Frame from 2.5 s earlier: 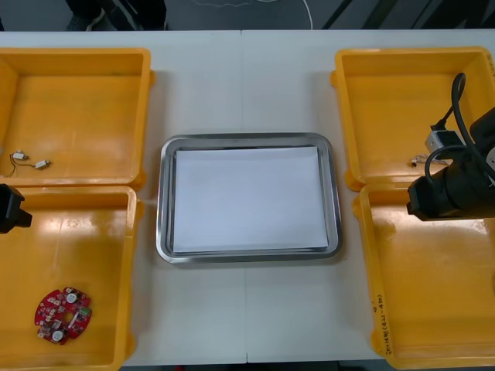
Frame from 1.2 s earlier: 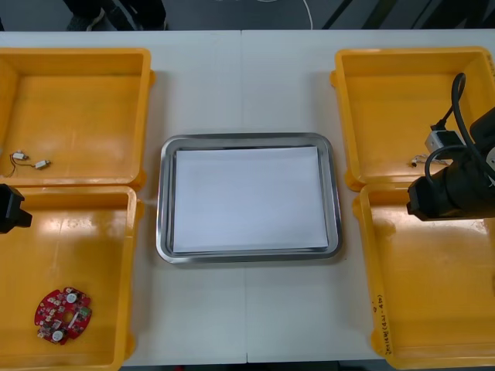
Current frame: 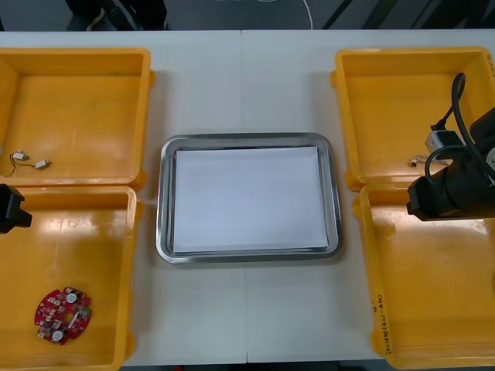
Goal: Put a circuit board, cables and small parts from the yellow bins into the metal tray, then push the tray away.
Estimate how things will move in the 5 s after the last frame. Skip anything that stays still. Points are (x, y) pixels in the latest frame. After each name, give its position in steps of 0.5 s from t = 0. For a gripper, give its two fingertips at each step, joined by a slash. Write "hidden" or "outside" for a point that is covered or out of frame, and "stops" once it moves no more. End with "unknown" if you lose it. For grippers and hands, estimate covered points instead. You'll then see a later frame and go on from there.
robot's left gripper: (32, 222)/(3, 223) (32, 222)/(3, 223) (32, 222)/(3, 223) (32, 224)/(2, 225) (36, 226)/(7, 227) (41, 239)/(10, 253) (40, 259)/(10, 279) (56, 267)/(33, 292) (71, 276)/(49, 301) (88, 286)/(66, 309) (93, 293)/(73, 316)
robot's right gripper: (406, 211)/(433, 210) (406, 211)/(433, 210) (406, 211)/(433, 210) (408, 218)/(435, 217) (417, 224)/(444, 222) (437, 231)/(464, 229) (456, 246)/(483, 246) (465, 259)/(492, 260) (476, 269)/outside (483, 271)/outside (488, 284)/outside

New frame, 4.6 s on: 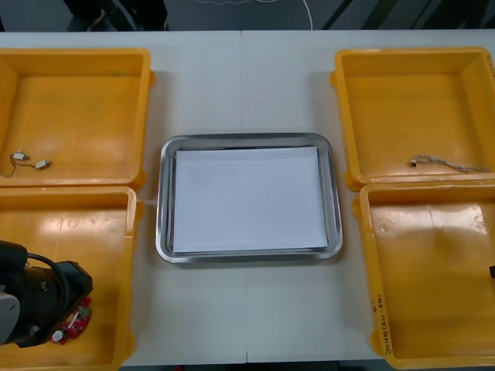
red, black and yellow wire harness: hidden hidden hidden hidden hidden hidden hidden (485, 279) (465, 275) (463, 275) (460, 276)
robot's left gripper: (91, 288)/(70, 311) (93, 293)/(73, 316) (93, 294)/(74, 317) (103, 298)/(83, 320) (102, 299)/(82, 321) (101, 301)/(85, 319) (95, 308)/(92, 311) (78, 303)/(75, 306) (52, 288)/(48, 291) (63, 233)/(59, 235) (96, 197)/(92, 198)
robot's right gripper: (485, 273)/outside (489, 287)/outside (491, 291)/outside (487, 289)/outside (479, 289)/outside (487, 288)/(492, 288) (484, 294)/(487, 295) (463, 289)/(466, 288) (421, 283)/(422, 283) (403, 287)/(418, 287) (414, 282)/(437, 275)

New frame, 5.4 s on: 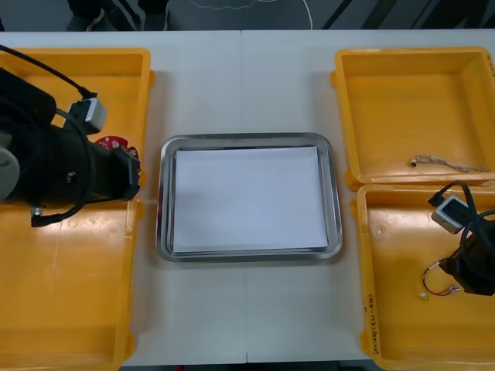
round red circuit board: (114, 161) (153, 164) hidden hidden hidden hidden hidden (200, 226) stops
robot's left gripper: (131, 189)/(127, 190) (168, 191)/(164, 191) (192, 213)/(188, 213) (201, 235)/(198, 235) (205, 242)/(202, 242) (213, 247)/(210, 247) (219, 248)/(208, 247) (225, 248)/(199, 246) (234, 212)/(206, 210) (187, 180)/(158, 180) (130, 148)/(100, 151)
robot's right gripper: (437, 268)/(455, 250) (441, 244)/(449, 218) (449, 242)/(449, 216) (442, 261)/(439, 235) (437, 272)/(432, 246) (432, 284)/(426, 259) (432, 280)/(427, 256) (425, 277)/(418, 253) (421, 267)/(418, 255) (419, 261)/(419, 260) (431, 268)/(430, 267)

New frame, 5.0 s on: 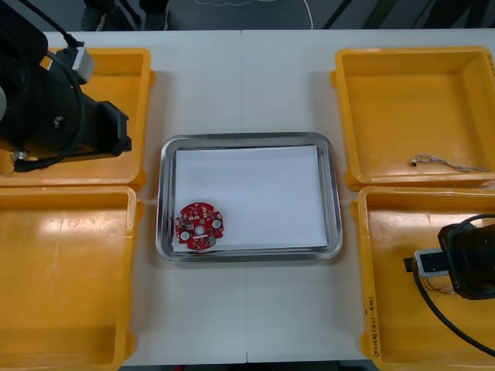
red, black and yellow wire harness: (459, 273) (442, 249) (424, 226) (375, 221) (328, 219) (291, 219) (288, 225) (284, 226) stops
robot's left gripper: (130, 148)/(100, 151) (81, 131)/(50, 138) (52, 132)/(21, 134) (39, 126)/(11, 131) (27, 128)/outside (16, 134)/outside (10, 137)/outside (32, 143)/(6, 151) (34, 143)/(10, 151) (36, 149)/(12, 157) (45, 152)/(22, 160)
robot's right gripper: (431, 268)/(430, 267) (438, 241)/(438, 240) (403, 216)/(403, 215) (361, 214)/(361, 214) (316, 209)/(316, 208) (280, 207)/(280, 207) (274, 215)/(274, 214) (266, 217)/(266, 216) (263, 227)/(265, 209) (269, 224)/(271, 200) (286, 188)/(293, 164)

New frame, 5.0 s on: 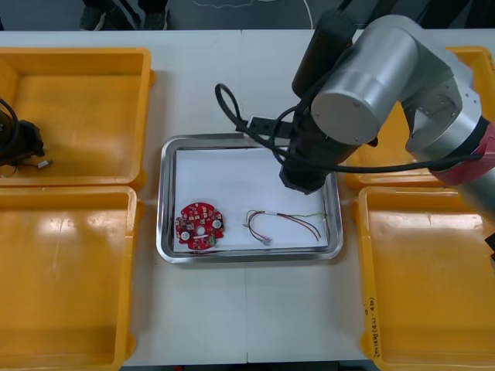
small silver part with wire: (18, 158) (18, 150) (18, 142) (19, 134) (41, 135) (63, 136) (79, 140) stops
small silver part with wire: (39, 164) (40, 159) (41, 154) (42, 148) (61, 149) (80, 149) (80, 162) stops
robot's left gripper: (45, 152)/(22, 160) (36, 155)/(31, 157) (33, 146)/(27, 148) (35, 130)/(29, 132) (61, 130)/(55, 132) (77, 130)/(67, 134) (84, 129)/(59, 138) (82, 125)/(57, 135) (87, 121)/(63, 127) (93, 129)/(70, 136) (94, 135)/(72, 142)
robot's right gripper: (286, 188)/(293, 164) (330, 153)/(343, 131) (367, 121)/(387, 105) (402, 115)/(426, 104) (407, 128)/(433, 121) (414, 142)/(439, 136) (415, 135)/(442, 133) (418, 143)/(441, 135) (428, 152)/(444, 135) (422, 167)/(435, 150) (423, 164)/(426, 159)

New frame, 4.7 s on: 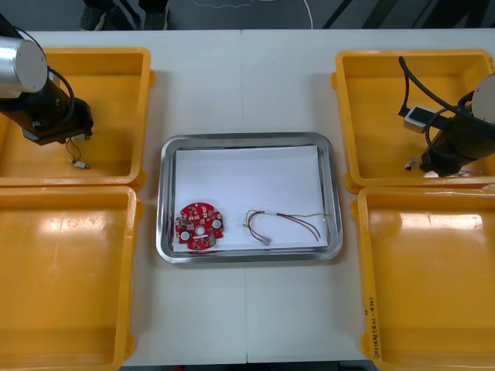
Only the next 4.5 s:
twisted grey cable: (443, 168) (442, 164) (435, 157) (424, 153) (414, 150) (410, 153) stops
small silver part with wire: (79, 140) (80, 141) (84, 143) (71, 130) (56, 116) (38, 97) (45, 91) (100, 136) (120, 154) (120, 154)
small silver part with wire: (80, 162) (82, 162) (87, 161) (77, 149) (65, 136) (48, 118) (53, 114) (83, 151) (89, 165) (89, 165)
robot's left gripper: (93, 133)/(70, 139) (96, 134)/(77, 140) (92, 135)/(87, 136) (89, 127)/(83, 129) (67, 109)/(60, 111) (47, 90)/(40, 92) (44, 75)/(37, 77) (56, 72)/(26, 80) (61, 81)/(32, 87) (82, 117)/(54, 121)
robot's right gripper: (419, 168)/(431, 152) (424, 161)/(425, 161) (419, 150)/(420, 150) (406, 136)/(406, 136) (393, 148)/(400, 139) (391, 149)/(402, 133) (409, 145)/(419, 130) (404, 156)/(413, 139) (402, 166)/(410, 148) (399, 168)/(407, 151)

